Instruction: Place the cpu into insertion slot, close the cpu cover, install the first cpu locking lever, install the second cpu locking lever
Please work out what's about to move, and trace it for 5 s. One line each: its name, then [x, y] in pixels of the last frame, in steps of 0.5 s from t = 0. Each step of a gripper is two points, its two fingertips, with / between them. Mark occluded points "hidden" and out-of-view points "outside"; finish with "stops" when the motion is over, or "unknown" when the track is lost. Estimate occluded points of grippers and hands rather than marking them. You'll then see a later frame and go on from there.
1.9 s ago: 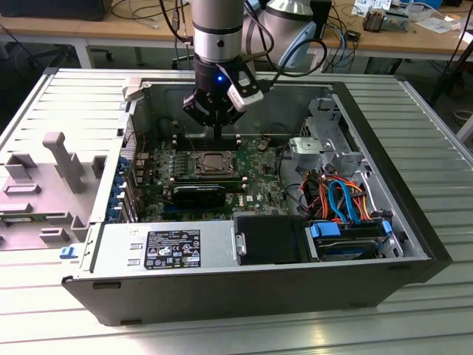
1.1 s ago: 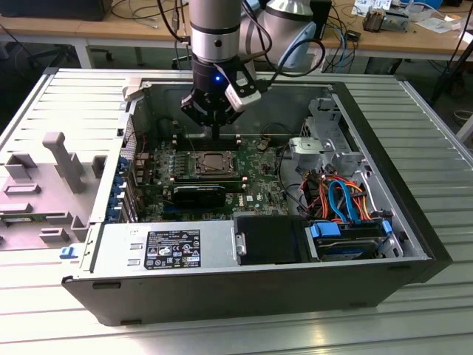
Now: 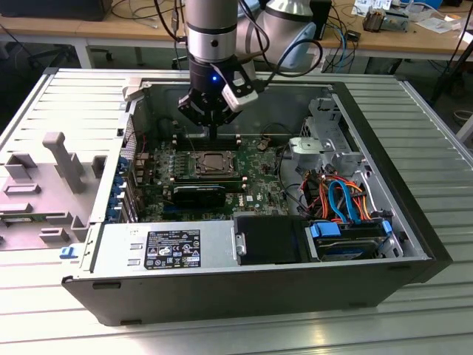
gripper: [213, 139]/[213, 139] [211, 139]/[211, 139] [210, 139]/[210, 139] [209, 139]/[208, 139] [208, 139]/[207, 139] [206, 139]/[206, 139] [205, 139]/[205, 139] [204, 139]/[204, 139] stops

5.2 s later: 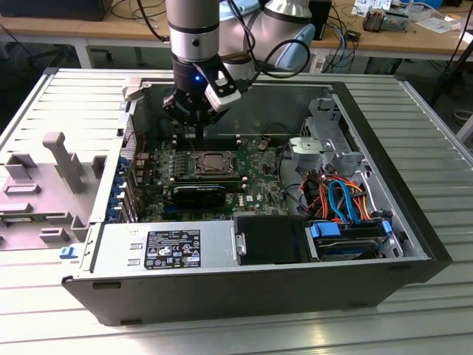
gripper: [200, 139]/[200, 139] [198, 140]/[198, 140] [196, 140]/[196, 140] [194, 140]/[193, 140] [191, 140]/[191, 140] [190, 140]/[189, 140] [188, 140]/[188, 140] [187, 140]/[187, 140] [186, 140]/[185, 140] stops

